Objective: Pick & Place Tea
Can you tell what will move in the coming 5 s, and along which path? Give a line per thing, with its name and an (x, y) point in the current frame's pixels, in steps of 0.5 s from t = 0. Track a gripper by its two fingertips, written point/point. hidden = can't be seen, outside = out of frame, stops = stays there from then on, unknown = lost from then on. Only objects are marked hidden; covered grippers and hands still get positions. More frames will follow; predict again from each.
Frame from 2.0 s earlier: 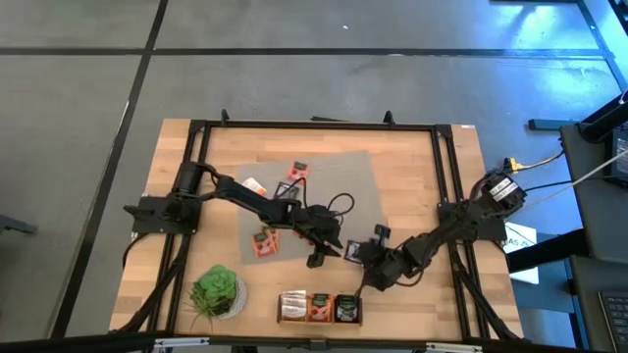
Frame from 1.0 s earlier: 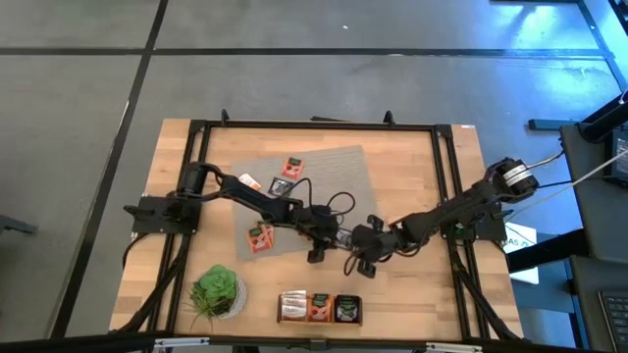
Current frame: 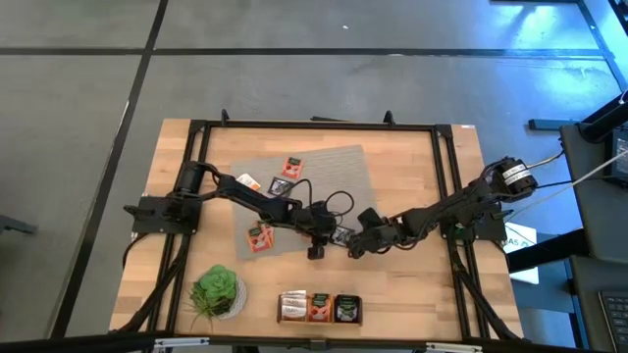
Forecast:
grey placemat: (303, 200) (304, 200) (304, 200) (307, 204) (311, 207) (316, 209) (320, 211) (317, 214) (309, 218) stops
black and green tea bag: (342, 236) (342, 236) (342, 236) (343, 238) (344, 239) (351, 242) (376, 258) (365, 261) (352, 286) (345, 303) (345, 306)
red tea bag: (292, 168) (295, 167) (295, 167) (297, 170) (299, 172) (305, 174) (308, 176) (308, 179) (304, 183) stops
red tea bag: (258, 239) (258, 237) (258, 237) (263, 242) (269, 247) (275, 248) (279, 253) (275, 254) (259, 254) stops
black and grey tea bag: (281, 187) (283, 186) (283, 186) (285, 190) (288, 193) (294, 194) (298, 197) (296, 199) (289, 201) stops
white and orange tea bag: (247, 185) (249, 183) (249, 183) (252, 187) (255, 191) (261, 191) (264, 194) (262, 195) (255, 192) stops
robot's left gripper: (331, 234)/(331, 241) (332, 235)/(332, 243) (332, 236)/(332, 243) (332, 236)/(332, 243) (324, 237)/(323, 245) (316, 236)/(317, 243) (318, 240)/(319, 247) (316, 245)/(316, 252) (311, 240)/(311, 248) (309, 248)/(309, 256) (309, 246)/(309, 254)
robot's right gripper: (347, 243)/(358, 236) (340, 244)/(351, 238) (343, 243)/(348, 240) (347, 244)/(347, 244) (349, 244)/(349, 243) (360, 249)/(360, 248) (389, 263)/(389, 263) (376, 264)/(376, 264) (365, 292)/(365, 292) (362, 308)/(362, 307) (363, 307)/(362, 304)

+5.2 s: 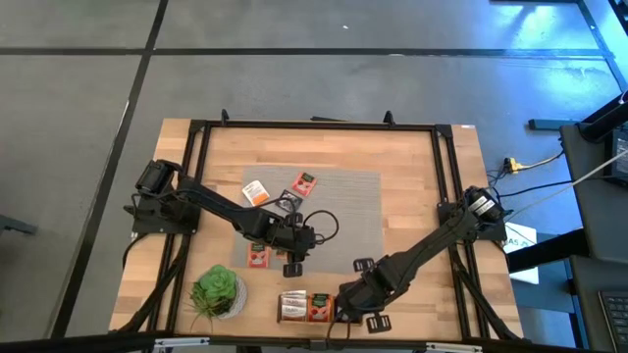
red tea bag: (285, 248) (285, 248) (285, 248) (292, 248) (296, 246) (298, 244) (299, 244) (299, 243) (301, 243) (304, 242) (309, 241)
robot's left gripper: (309, 246)/(309, 254) (309, 246)/(309, 254) (301, 238)/(302, 246) (283, 244)/(284, 251) (288, 240)/(290, 247) (290, 239)/(292, 246) (290, 240)/(292, 247) (292, 238)/(294, 245) (293, 237)/(295, 244) (296, 237)/(297, 245) (299, 229)/(300, 237)
robot's right gripper: (366, 305)/(365, 299) (360, 299)/(358, 288) (357, 279)/(354, 270) (324, 246)/(323, 237) (314, 233)/(317, 223) (303, 245)/(307, 236) (305, 243)/(310, 234) (305, 243)/(308, 237) (306, 240)/(307, 239) (310, 235)/(310, 235) (329, 226)/(329, 226)

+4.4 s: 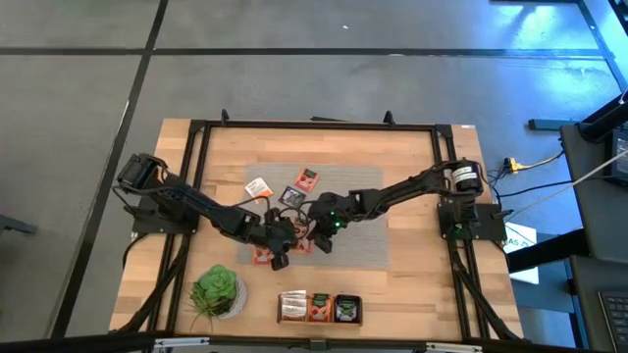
red tea bag: (303, 242) (308, 241) (313, 240) (318, 238) (318, 238) (317, 238) (317, 237) (317, 237) (319, 244) (320, 271) (321, 300)
robot's left gripper: (295, 238)/(296, 245) (298, 232)/(299, 240) (307, 228)/(309, 234) (310, 233)/(311, 240) (308, 242)/(308, 249) (308, 242)/(308, 249) (311, 234)/(312, 241) (311, 234)/(312, 238) (311, 240)/(311, 240) (312, 266)/(312, 266) (319, 300)/(319, 300)
robot's right gripper: (308, 238)/(308, 238) (327, 227)/(327, 226) (331, 233)/(331, 232) (329, 232)/(329, 232) (328, 231)/(328, 231) (327, 228)/(327, 228) (328, 232)/(328, 232) (328, 232)/(328, 232) (334, 244)/(332, 237) (343, 226)/(342, 218) (346, 227)/(345, 219)

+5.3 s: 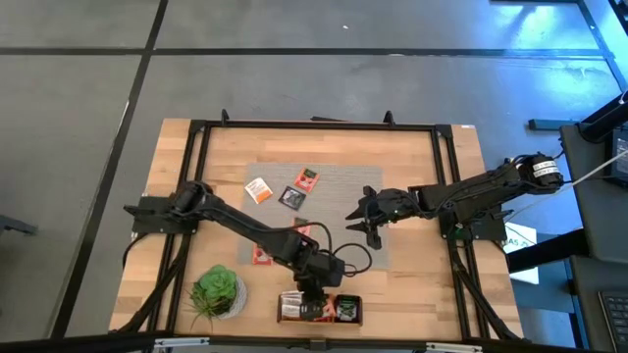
robot's left gripper: (319, 305)/(319, 305) (318, 305)/(318, 305) (315, 299)/(315, 299) (316, 298)/(315, 299) (319, 293)/(318, 301) (323, 276)/(319, 286) (313, 243)/(313, 252) (295, 235)/(296, 242) stops
robot's right gripper: (346, 228)/(346, 219) (346, 228)/(346, 219) (346, 228)/(346, 219) (346, 227)/(346, 219) (346, 227)/(346, 219) (346, 227)/(345, 219) (342, 226)/(342, 218) (337, 223)/(336, 213) (319, 222)/(319, 215) (306, 224)/(306, 217) (307, 224)/(309, 214)

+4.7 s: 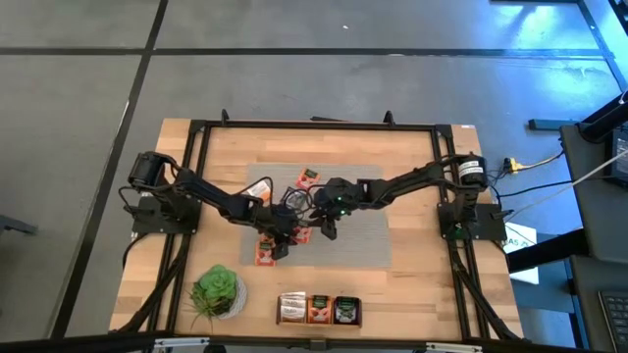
red tea bag: (302, 231) (303, 231) (303, 231) (304, 230) (304, 230) (306, 239) (313, 266) (322, 300) (322, 306) stops
robot's left gripper: (295, 237)/(295, 245) (297, 236)/(298, 244) (297, 234)/(298, 242) (298, 232)/(299, 240) (298, 233)/(299, 241) (301, 233)/(300, 242) (296, 226)/(295, 235) (297, 225)/(296, 235) (298, 222)/(298, 232) (298, 219)/(298, 229) (301, 224)/(300, 233)
robot's right gripper: (309, 225)/(310, 218) (307, 225)/(312, 216) (310, 232)/(313, 225) (312, 227)/(314, 224) (313, 224)/(313, 224) (310, 217)/(310, 217) (326, 265)/(326, 265) (333, 293)/(333, 292) (333, 301)/(333, 301) (330, 303)/(330, 301) (332, 307)/(332, 306)

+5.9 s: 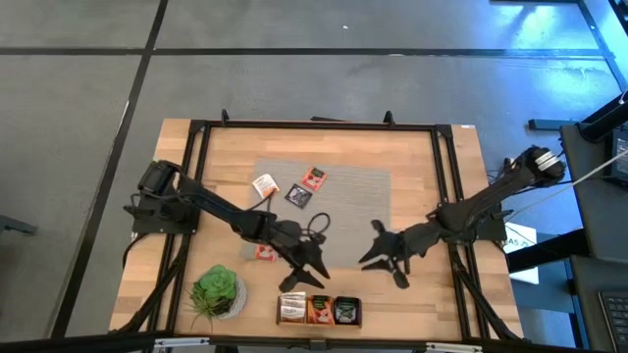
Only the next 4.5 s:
robot's left gripper: (329, 279)/(324, 287) (329, 286)/(325, 294) (326, 297)/(322, 305) (324, 298)/(320, 306) (323, 301)/(320, 308) (324, 302)/(324, 303) stops

